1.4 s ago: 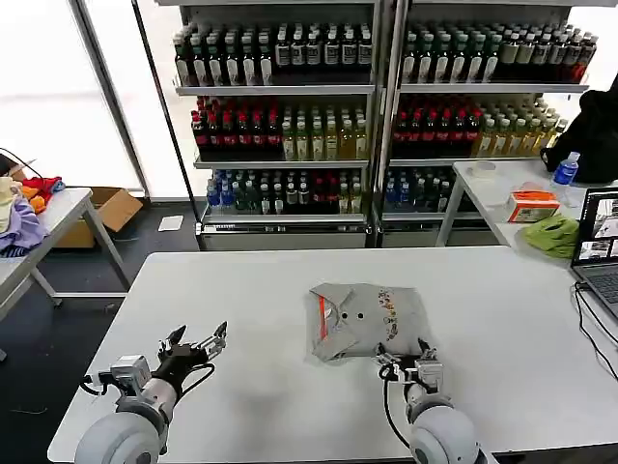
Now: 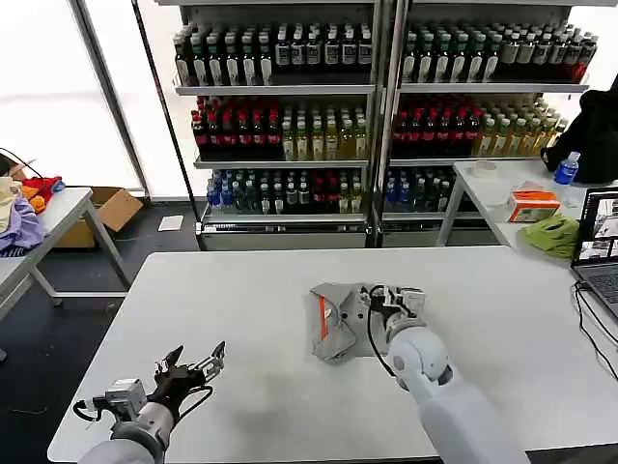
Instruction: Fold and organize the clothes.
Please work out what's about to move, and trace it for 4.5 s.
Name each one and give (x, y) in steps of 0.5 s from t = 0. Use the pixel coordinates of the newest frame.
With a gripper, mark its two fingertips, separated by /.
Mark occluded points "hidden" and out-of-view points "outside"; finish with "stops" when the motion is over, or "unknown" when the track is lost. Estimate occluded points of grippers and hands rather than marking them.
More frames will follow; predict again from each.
robot's left gripper: (189, 345)/(224, 341) (190, 354)/(225, 349) (191, 357)/(226, 353) (190, 357)/(224, 353) (192, 360)/(227, 356) (185, 344)/(220, 340) (165, 314)/(202, 310) (157, 302)/(196, 298) (161, 298)/(200, 295) unknown
robot's right gripper: (367, 287)/(397, 287) (346, 287)/(374, 287) (344, 283)/(373, 283) (332, 280)/(361, 278) (340, 296)/(369, 294) (351, 279)/(380, 277) (417, 272)/(452, 271) (444, 287)/(482, 288) (456, 294)/(495, 296) unknown

